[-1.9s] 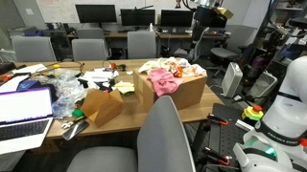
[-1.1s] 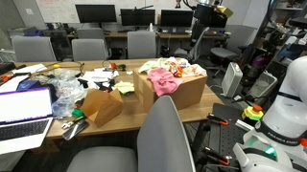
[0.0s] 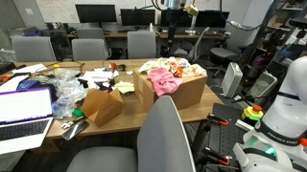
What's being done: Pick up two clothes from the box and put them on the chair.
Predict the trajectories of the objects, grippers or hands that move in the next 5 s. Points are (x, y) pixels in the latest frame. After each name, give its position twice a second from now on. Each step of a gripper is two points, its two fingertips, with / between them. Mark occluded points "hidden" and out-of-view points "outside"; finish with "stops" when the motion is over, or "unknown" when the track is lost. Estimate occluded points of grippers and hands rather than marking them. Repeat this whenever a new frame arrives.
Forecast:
pink cloth: (164, 81) (164, 81) (164, 81) (164, 81) (164, 80) (164, 80) (163, 80) (164, 81) (163, 81) (161, 80) (159, 76)
gripper: (172, 41)/(170, 46) (170, 51)/(167, 54) (164, 58)/(159, 61) (164, 68)/(159, 72) (167, 74)/(161, 79) (163, 72)/(155, 77) (162, 72)/(154, 78) (166, 79)/(157, 85) (165, 82)/(159, 85) (163, 81)/(161, 82) (160, 68)/(159, 68)

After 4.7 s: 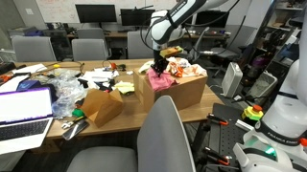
pink cloth: (161, 79) (157, 74) (153, 68) (149, 63) (156, 68) (162, 74) (168, 84) (174, 95) (180, 107) (176, 110) (169, 111)
gripper: (161, 77)/(160, 77) (161, 60)/(159, 61) (158, 53)/(157, 54) (153, 55)/(153, 56) (156, 55)/(156, 56) (167, 64)/(167, 66) (181, 83)/(183, 85) (184, 93)/(186, 96) (184, 97)/(187, 100) (180, 101)/(182, 103) (172, 102)/(174, 104)

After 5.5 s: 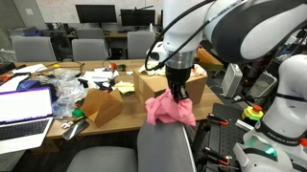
gripper: (174, 100)/(175, 102) (179, 102)/(181, 104) (179, 102)/(180, 104) (174, 101)/(176, 103) (174, 99)/(177, 106) (172, 92)/(179, 108) (177, 71)/(182, 86) (185, 59)/(184, 70) (190, 59)/(185, 67) (195, 60)/(187, 66) (193, 55)/(184, 60)

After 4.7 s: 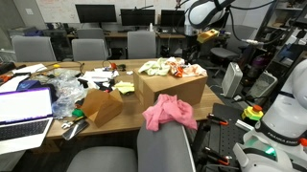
peach printed T-shirt: (185, 68) (185, 68) (185, 68) (185, 69) (185, 69) (185, 68) (184, 68) (183, 69) (181, 66) (181, 59) (180, 53)
gripper: (195, 59)/(187, 64) (192, 55)/(183, 59) (190, 62)/(180, 65) (190, 70)/(181, 72) (189, 69)/(180, 71) (187, 68)/(179, 71) (183, 71)/(180, 72) (180, 71)/(179, 71) (181, 64)/(180, 64) (184, 52)/(183, 53) (186, 39)/(184, 40)

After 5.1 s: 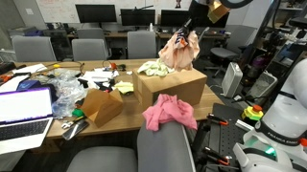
peach printed T-shirt: (180, 52) (177, 46) (174, 55) (180, 64) (190, 66) (194, 75) (187, 89) (183, 97) (177, 107) (178, 115) (179, 121)
gripper: (186, 36)/(185, 37) (185, 29)/(184, 30) (181, 34)/(181, 36) (185, 43)/(187, 45) (195, 43)/(198, 45) (195, 48)/(199, 50) (189, 61)/(194, 63) (184, 69)/(188, 71) (179, 81)/(182, 82) (184, 92)/(187, 93) (184, 101)/(187, 103)

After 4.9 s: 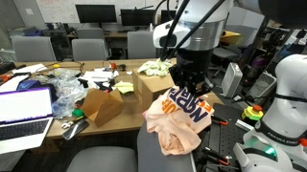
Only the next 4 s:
peach printed T-shirt: (179, 120) (179, 126) (179, 130) (178, 132) (177, 133) (177, 134) (177, 134) (177, 131) (177, 129)
gripper: (184, 98)/(187, 100) (185, 110)/(188, 112) (183, 117)/(187, 119) (182, 121)/(185, 124) (180, 120)/(188, 126) (174, 113)/(194, 129) (173, 112)/(195, 130) (171, 98)/(192, 116) (174, 71)/(193, 89)

